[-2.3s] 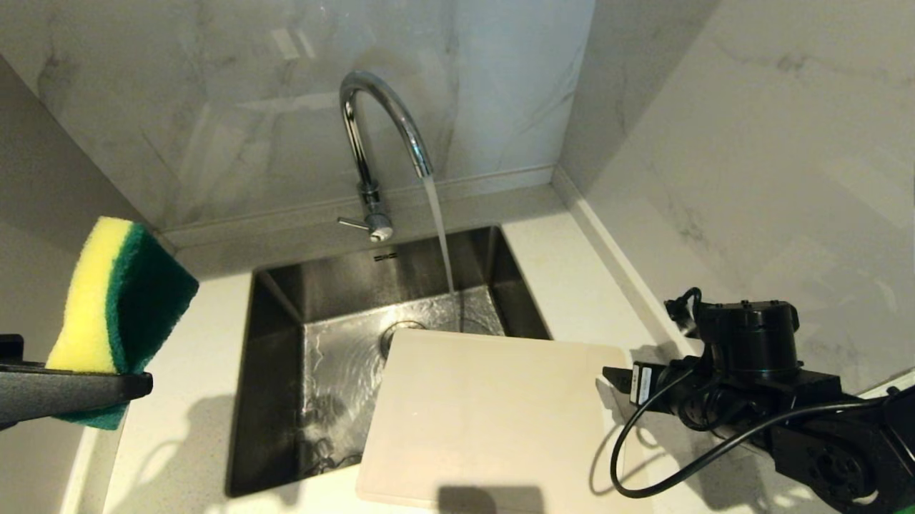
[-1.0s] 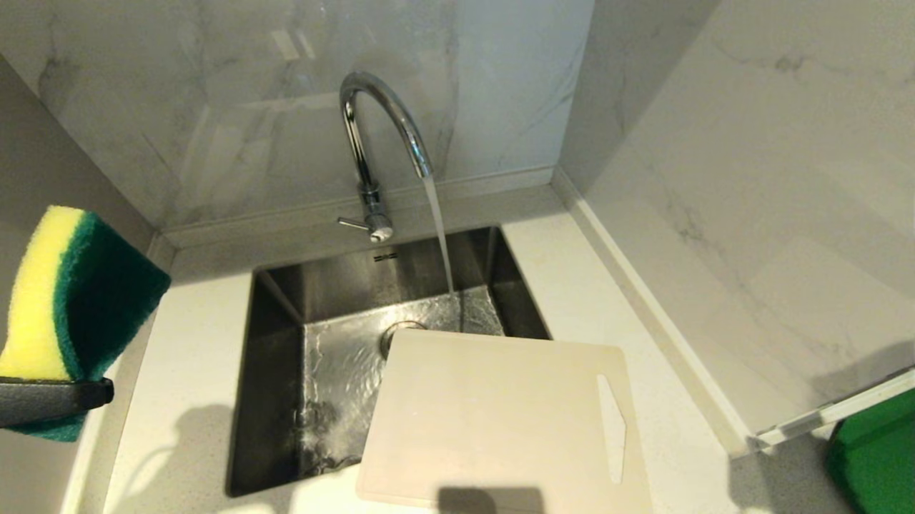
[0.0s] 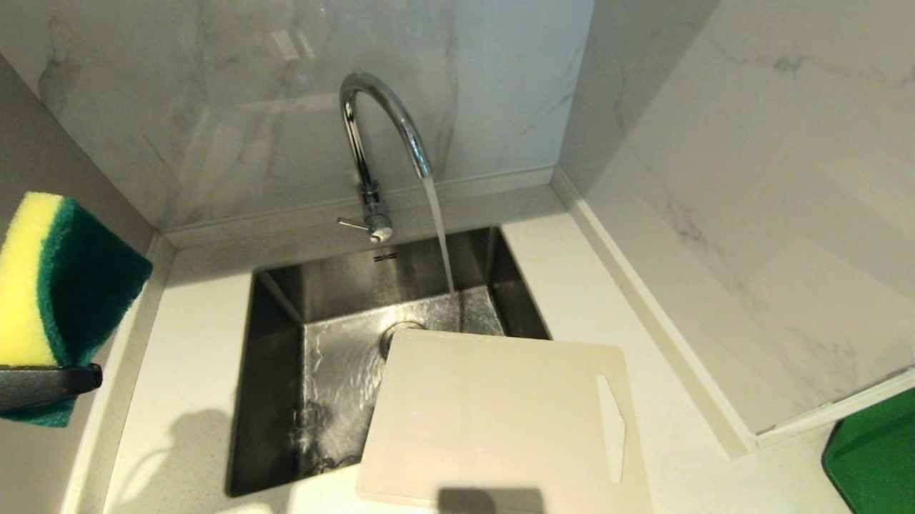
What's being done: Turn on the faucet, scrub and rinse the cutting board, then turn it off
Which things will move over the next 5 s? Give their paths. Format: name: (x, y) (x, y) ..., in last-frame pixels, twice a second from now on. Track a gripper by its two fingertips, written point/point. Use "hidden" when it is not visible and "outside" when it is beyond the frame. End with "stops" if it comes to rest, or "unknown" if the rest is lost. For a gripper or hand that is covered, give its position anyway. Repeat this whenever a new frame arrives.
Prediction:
yellow and green sponge: (61, 306) (47, 301) (38, 319) (19, 343) (8, 345) (8, 332) (83, 308) (187, 296) (204, 317) (170, 343) (147, 361)
robot's left gripper: (98, 388)/(94, 390) (83, 395)/(78, 397) (84, 403)/(80, 405) (46, 419)/(42, 421) (40, 432)/(36, 434) (49, 413)/(45, 414) (84, 386)/(81, 388) (237, 321)/(237, 321) (218, 363)/(220, 363) (161, 378)/(164, 378) (136, 398)/(139, 398)

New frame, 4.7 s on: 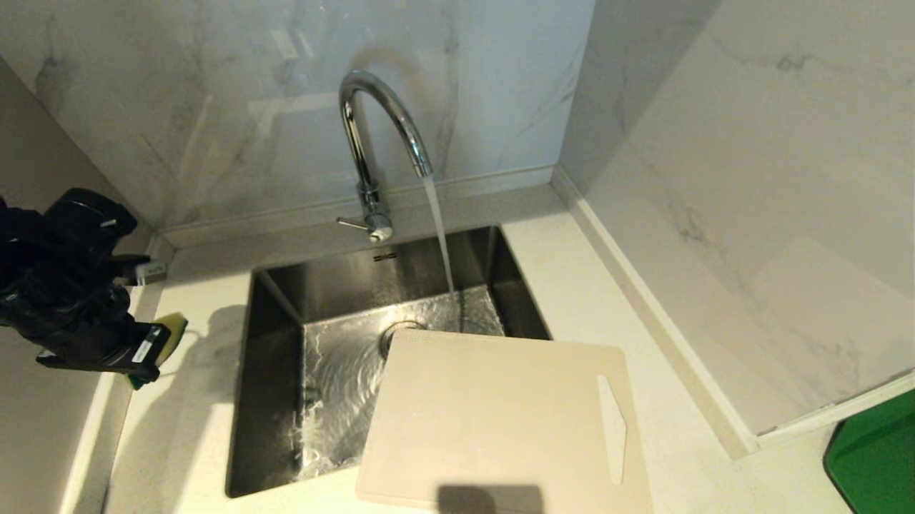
yellow and green sponge: (154, 350) (145, 366) (156, 380) (165, 387) (175, 395) stops
robot's left gripper: (148, 385)/(151, 385) (135, 401)/(138, 401) (146, 413)/(149, 413) (143, 414)/(172, 414) (121, 403)/(175, 406) (134, 345)/(188, 362) (231, 273)/(284, 289) (313, 261)/(346, 268) (336, 253)/(337, 253) (338, 245)/(339, 245) (340, 231)/(341, 231)

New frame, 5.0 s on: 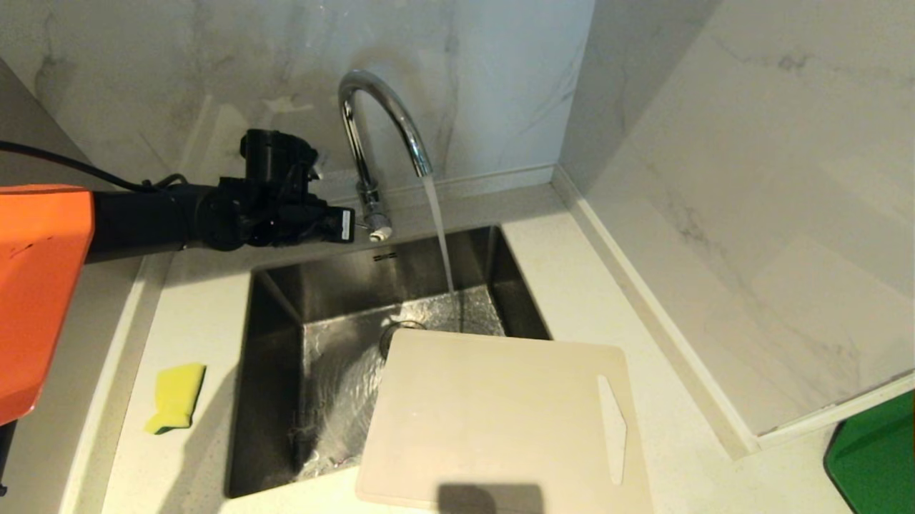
robot's left gripper: (340, 231)/(341, 231) (340, 229)/(341, 229) (339, 230)/(340, 230) (341, 222)/(342, 222) (342, 219)/(343, 219) (337, 213)/(338, 214) (288, 200)/(289, 200) (200, 213)/(202, 213) (109, 237)/(111, 238) (74, 287)/(76, 287) (29, 344)/(31, 345)

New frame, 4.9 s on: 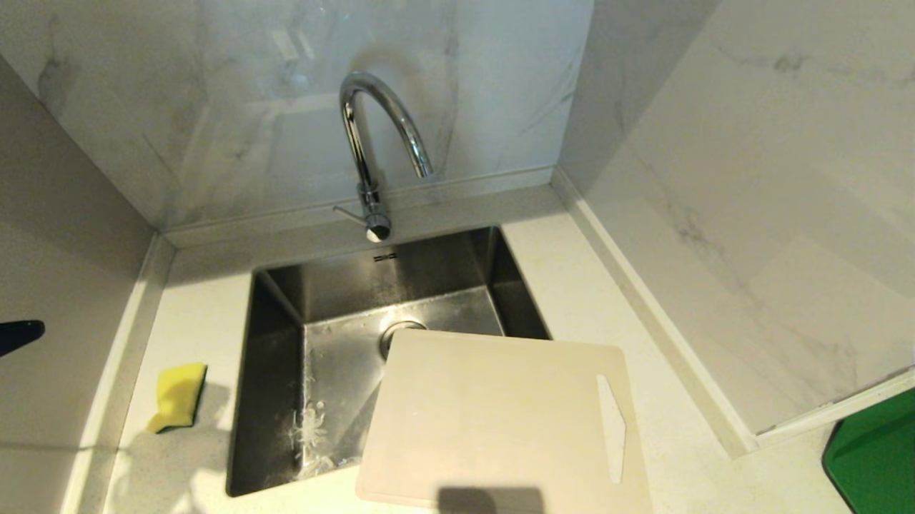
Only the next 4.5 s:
robot's left gripper: (34, 335)/(36, 335) (16, 446)/(18, 447) outside outside outside stops

